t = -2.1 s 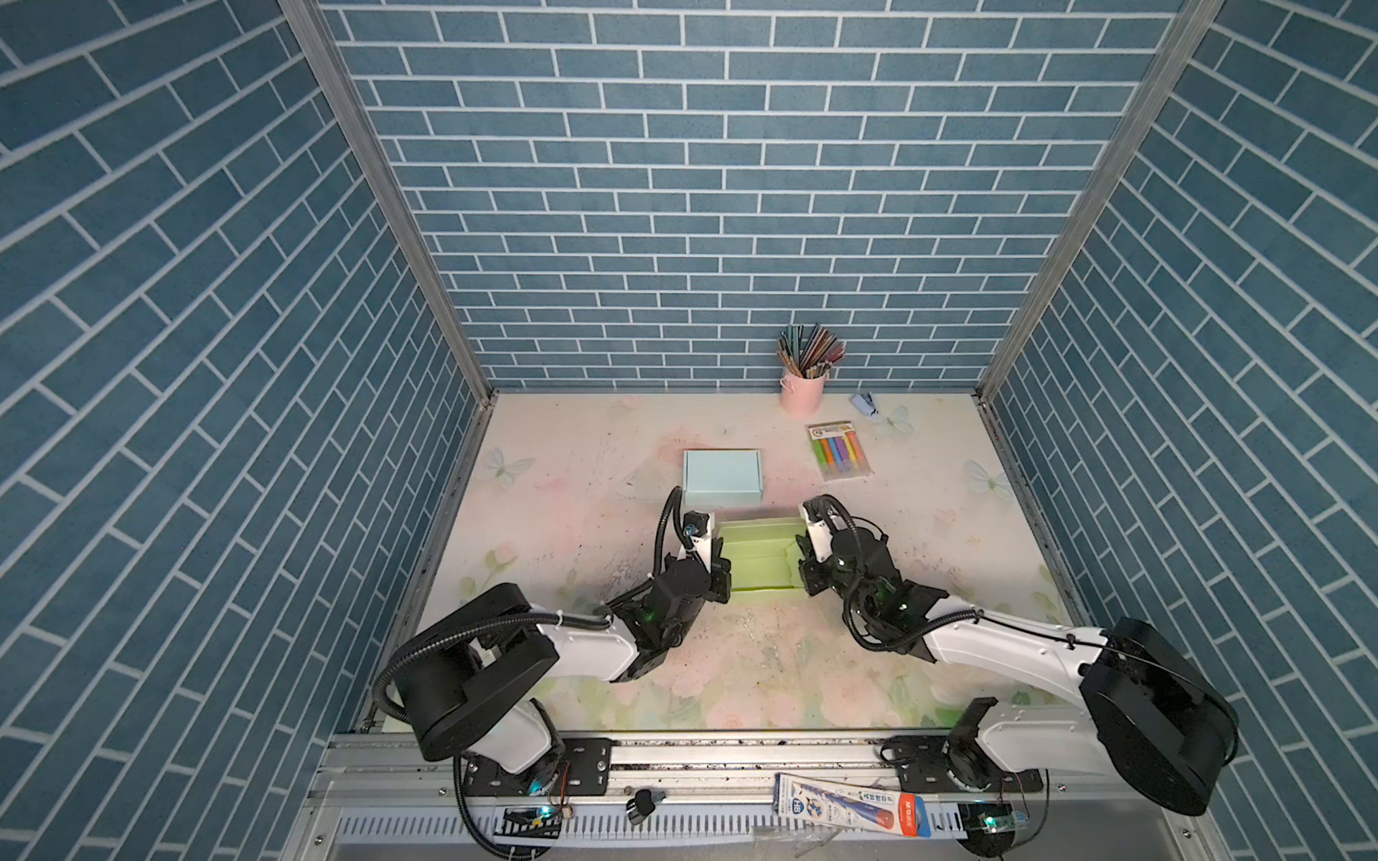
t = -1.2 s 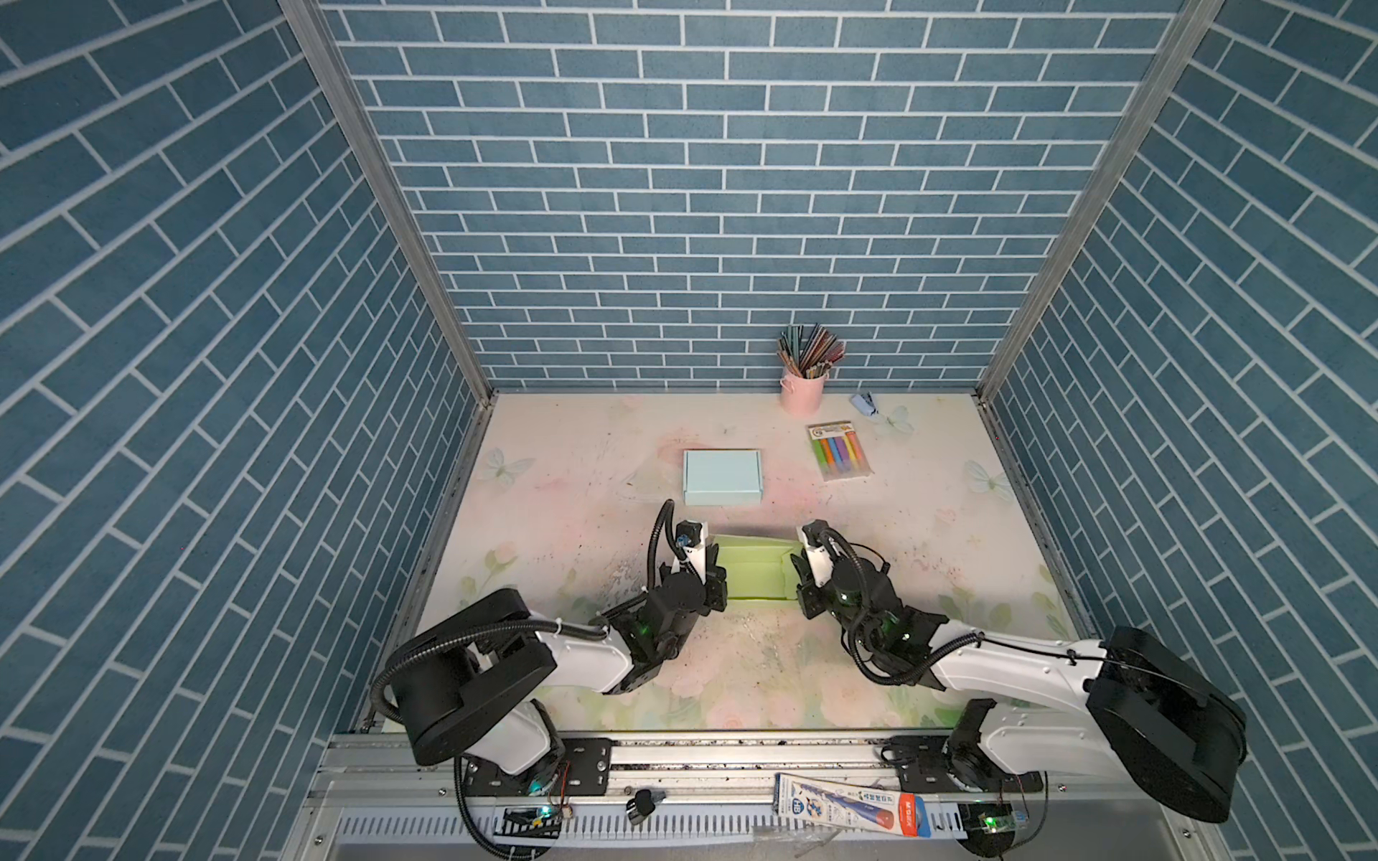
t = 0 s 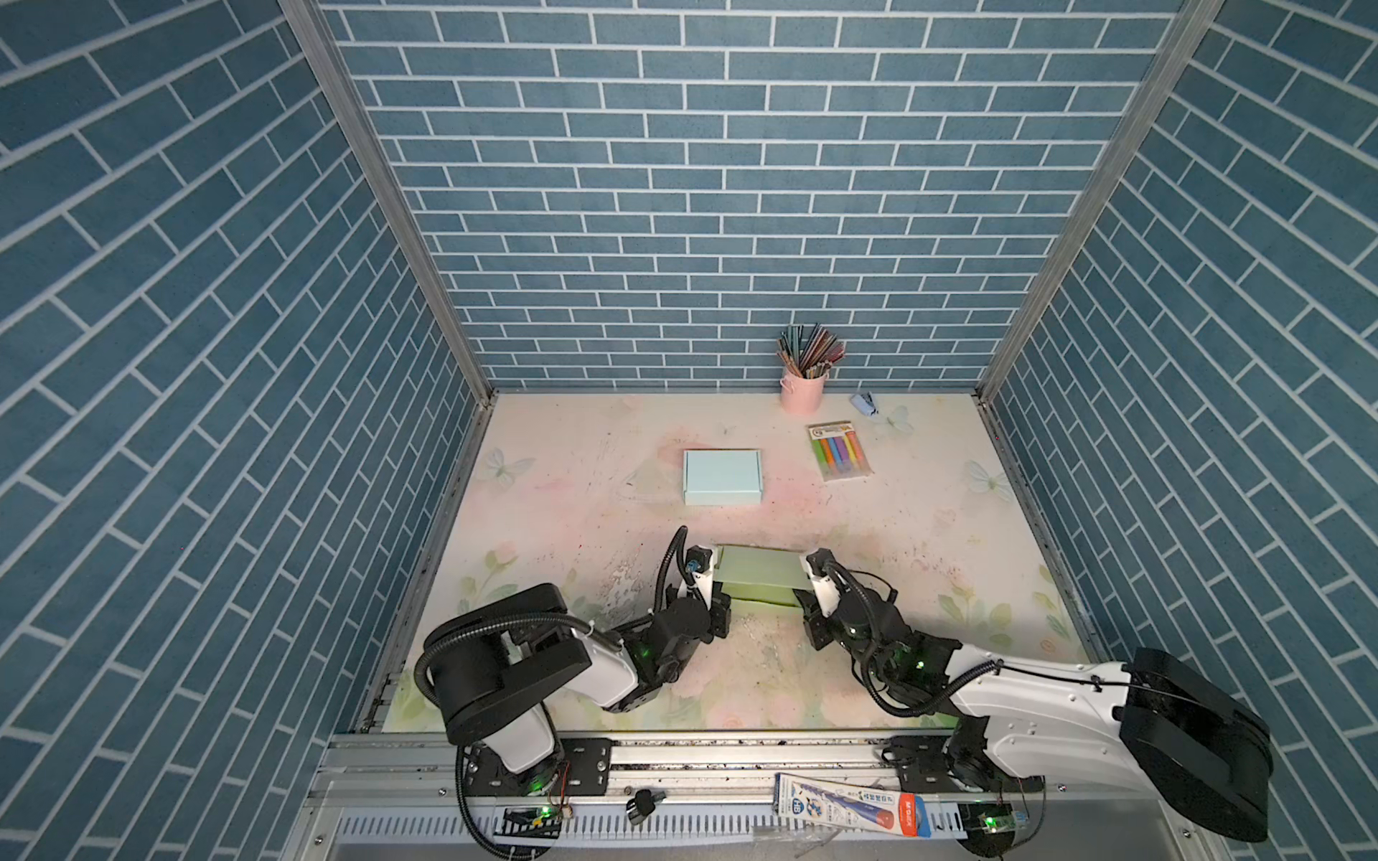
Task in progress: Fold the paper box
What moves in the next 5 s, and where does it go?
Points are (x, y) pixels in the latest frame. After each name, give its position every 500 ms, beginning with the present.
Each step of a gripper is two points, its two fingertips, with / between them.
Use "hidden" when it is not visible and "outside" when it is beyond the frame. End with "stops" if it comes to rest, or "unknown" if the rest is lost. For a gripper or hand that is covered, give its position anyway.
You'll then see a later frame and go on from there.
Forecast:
green paper box: (760, 575) (782, 585) (788, 585) (782, 587) (778, 590) (781, 594) (780, 601) (778, 605) (772, 603) (768, 595) (767, 588)
robot's left gripper: (723, 573)/(725, 574) (736, 582)/(738, 583) (744, 582)/(745, 582) (736, 581)/(738, 581) (731, 583)/(734, 584) (730, 591)/(753, 603) (718, 624)/(758, 653) (711, 554)/(751, 569) (722, 577)/(741, 584) (722, 576)/(734, 580) (715, 571)/(730, 575)
robot's right gripper: (793, 588)/(805, 581) (797, 614)/(825, 595) (809, 615)/(838, 595) (819, 609)/(849, 592) (814, 575)/(844, 573) (808, 602)/(838, 602) (811, 601)/(838, 601) (813, 602)/(838, 602) (805, 598)/(827, 597) (791, 580)/(811, 578) (790, 570)/(820, 566)

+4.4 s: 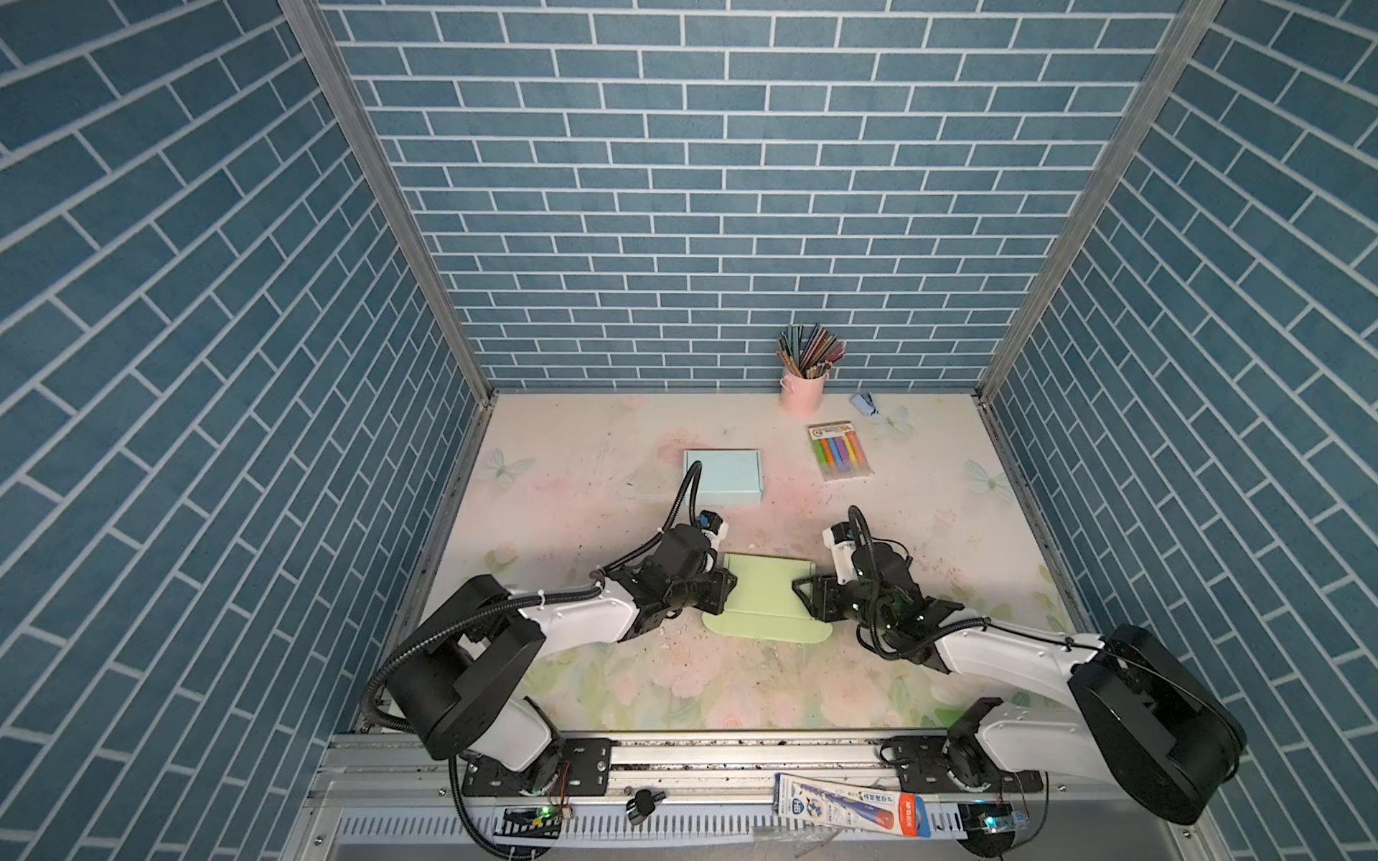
robot's left gripper: (724, 578)/(736, 582) (717, 571)/(730, 575) (702, 563)/(730, 572) (716, 605)/(748, 618) (714, 612)/(748, 624) (713, 613)/(747, 626) (712, 612)/(747, 625) (717, 612)/(751, 626) (722, 618)/(755, 632) (696, 575)/(730, 585) (701, 567)/(735, 577)
robot's right gripper: (793, 586)/(813, 584) (788, 572)/(815, 568) (805, 569)/(838, 564) (796, 599)/(827, 591) (791, 615)/(822, 608) (799, 612)/(831, 605) (794, 613)/(828, 604) (789, 624)/(821, 615) (782, 629)/(812, 621) (783, 625)/(814, 616) (793, 602)/(826, 599)

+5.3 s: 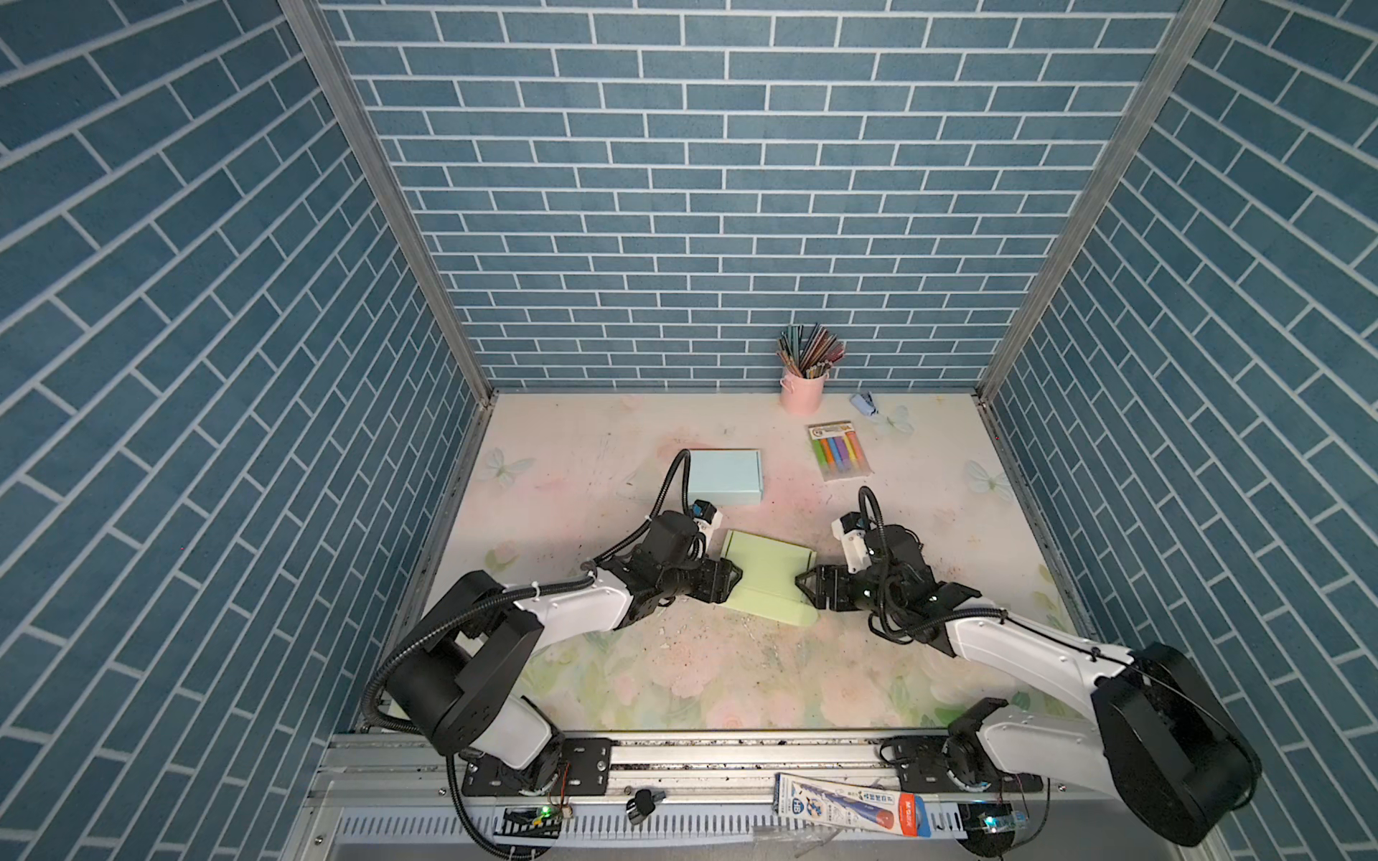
robot's left gripper: (711, 564)/(740, 574) (722, 574)/(749, 584) (720, 582)/(749, 592) (720, 597)/(751, 609) (719, 608)/(751, 620) (726, 613)/(757, 625) (729, 618)/(760, 630) (733, 618)/(758, 628) stops
robot's right gripper: (798, 580)/(829, 580) (786, 570)/(813, 568) (790, 567)/(819, 563) (797, 599)/(827, 593) (796, 616)/(825, 610) (790, 621)/(819, 614) stops

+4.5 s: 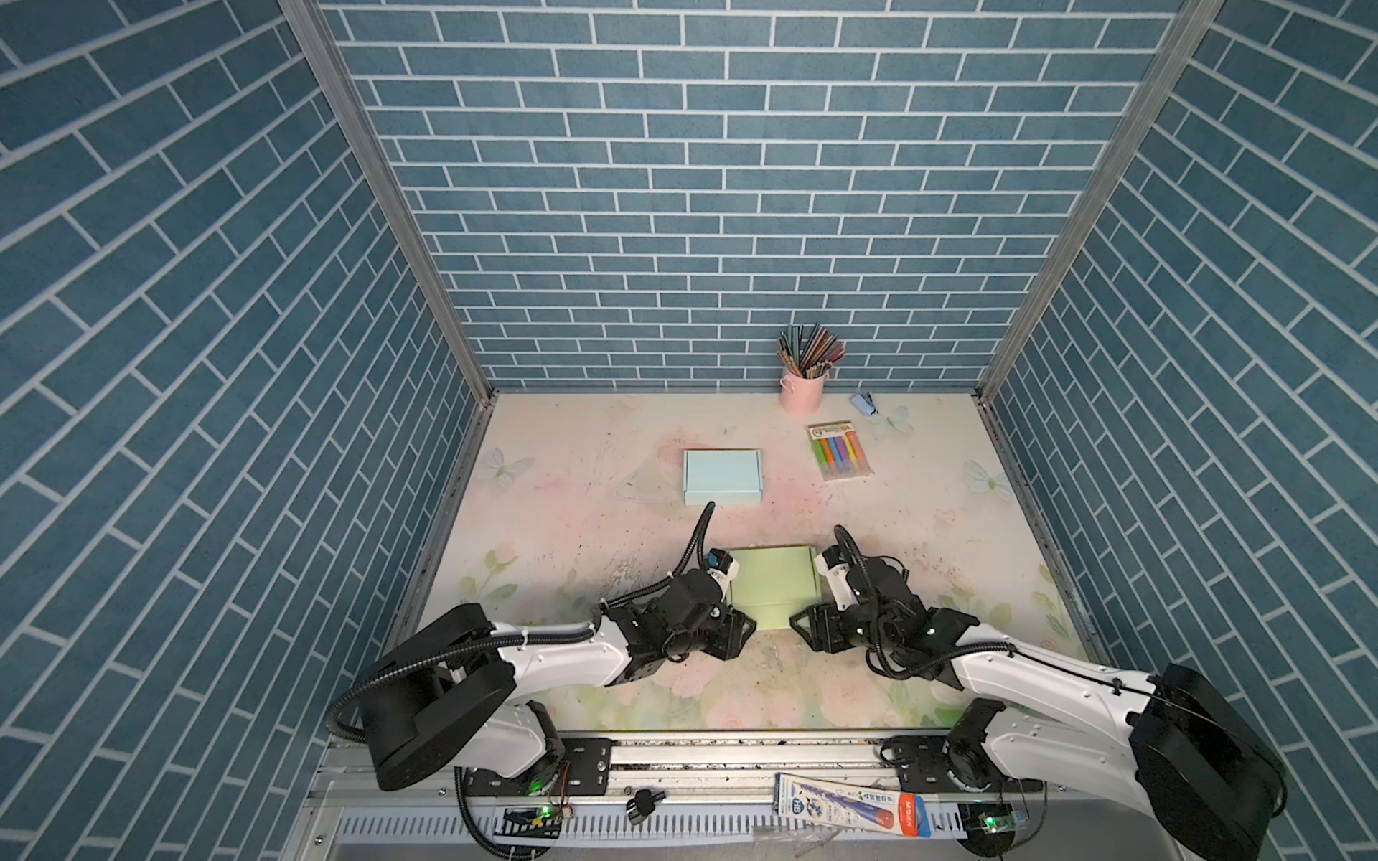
robot's left gripper: (731, 618)/(755, 626) (730, 618)/(749, 624) (729, 614)/(747, 621) (729, 614)/(747, 621) (728, 611)/(747, 618) (728, 606)/(747, 614) (727, 601)/(746, 608) (720, 595)/(741, 604) (713, 588)/(741, 600) (709, 611)/(733, 622) (742, 608)/(764, 619)
robot's right gripper: (791, 622)/(818, 616) (793, 623)/(817, 618) (793, 623)/(825, 616) (804, 591)/(838, 585) (792, 544)/(826, 537) (780, 542)/(812, 535) (771, 548)/(797, 540) (765, 547)/(785, 540) (760, 550)/(779, 543) (760, 556)/(780, 549) (758, 564)/(776, 557)

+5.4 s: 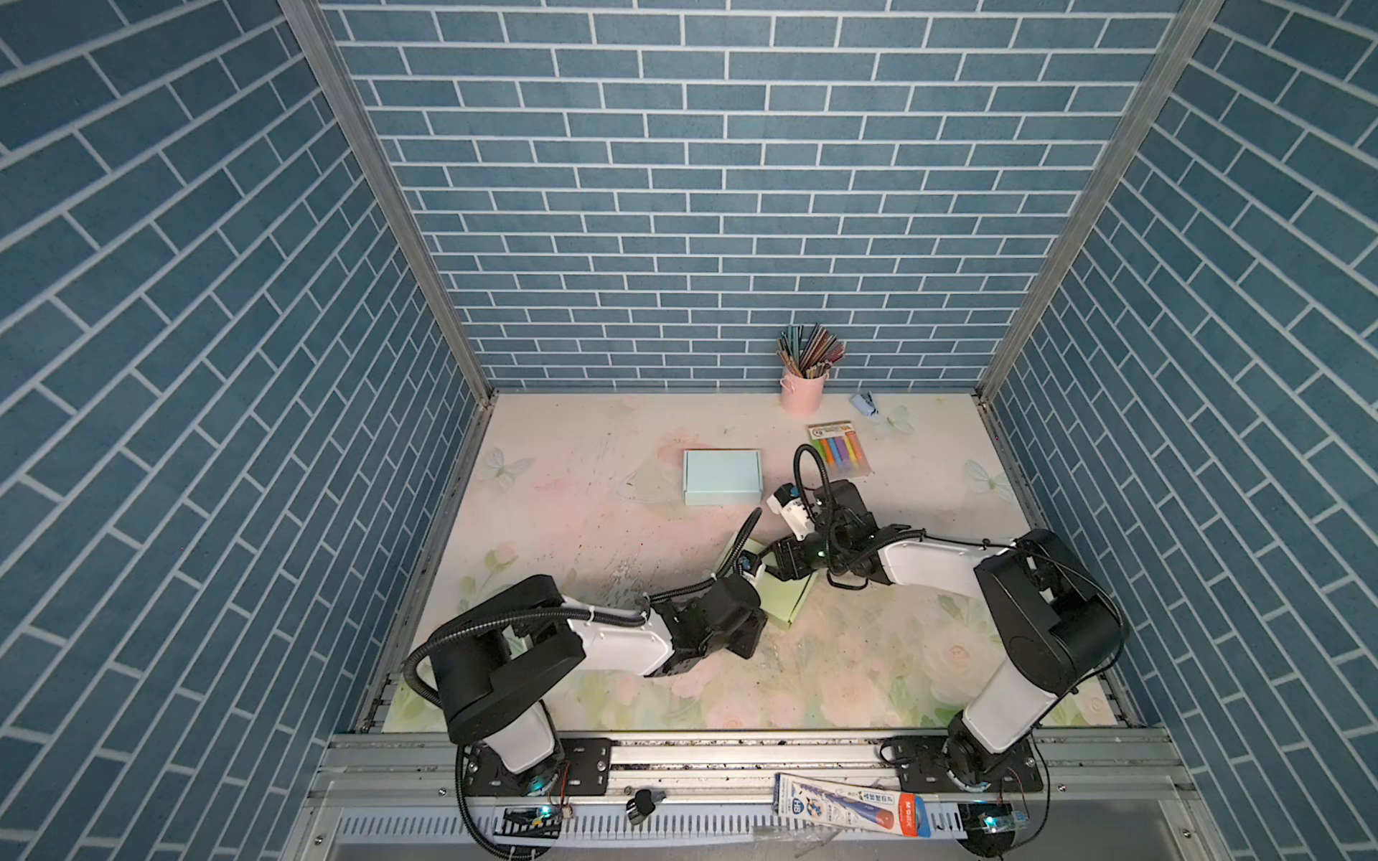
green paper box: (767, 579) (767, 579) (765, 580) (763, 581) (767, 581) (760, 579) (745, 570) (731, 561) (719, 554) (694, 545) (666, 539)
robot's left gripper: (743, 608)/(764, 619) (739, 609)/(760, 620) (717, 602)/(739, 611) (701, 541)/(729, 547) (713, 555)/(739, 561) (715, 562)/(737, 566) (705, 562)/(727, 566) (687, 561)/(708, 563) (683, 560)/(704, 562) (654, 545)/(675, 544) (618, 533)/(639, 528)
robot's right gripper: (753, 563)/(771, 555) (752, 562)/(774, 553) (770, 534)/(796, 524) (802, 598)/(829, 593) (791, 606)/(815, 605) (778, 589)/(801, 589) (769, 573)/(792, 572) (748, 550)/(770, 548) (744, 548)/(766, 546) (713, 540)/(735, 535) (674, 525)/(696, 519)

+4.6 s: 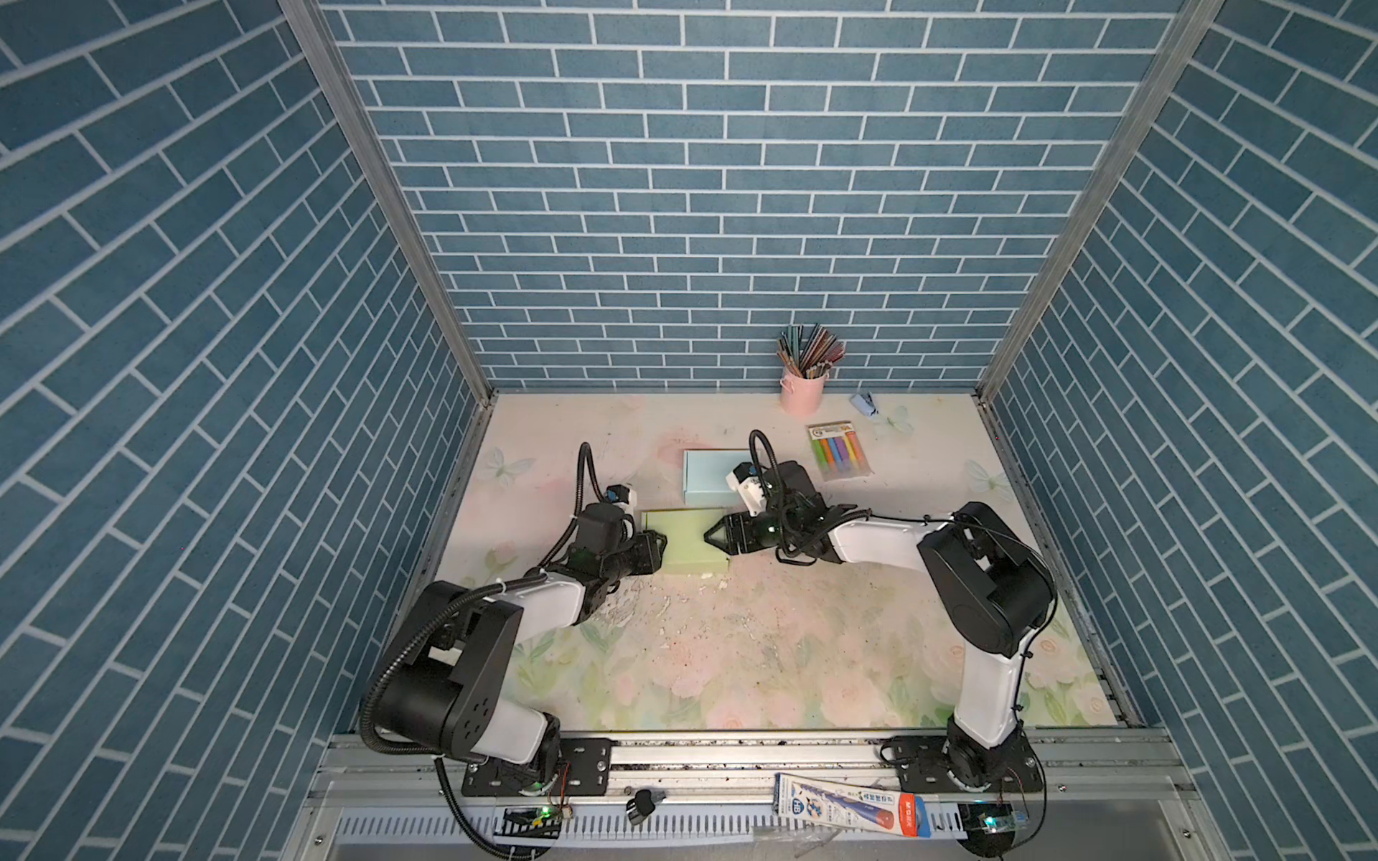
green paper box: (687, 542) (661, 538) (635, 533) (624, 532) (624, 532) (626, 529) (630, 522) (635, 515) (623, 512) (615, 510) (602, 505)
robot's left gripper: (646, 542)/(667, 541) (609, 530)/(630, 525) (582, 530)/(609, 521) (561, 522)/(603, 509) (610, 560)/(652, 553) (613, 564)/(654, 556) (611, 541)/(651, 534) (628, 548)/(667, 547) (675, 545)/(714, 549) (659, 532)/(697, 533) (654, 515)/(691, 515)
robot's right gripper: (704, 538)/(726, 533) (665, 524)/(687, 518) (642, 528)/(665, 521) (649, 529)/(674, 520) (687, 537)/(711, 523) (744, 536)/(772, 522) (762, 532)/(792, 519) (764, 532)/(794, 520) (769, 531)/(806, 517) stops

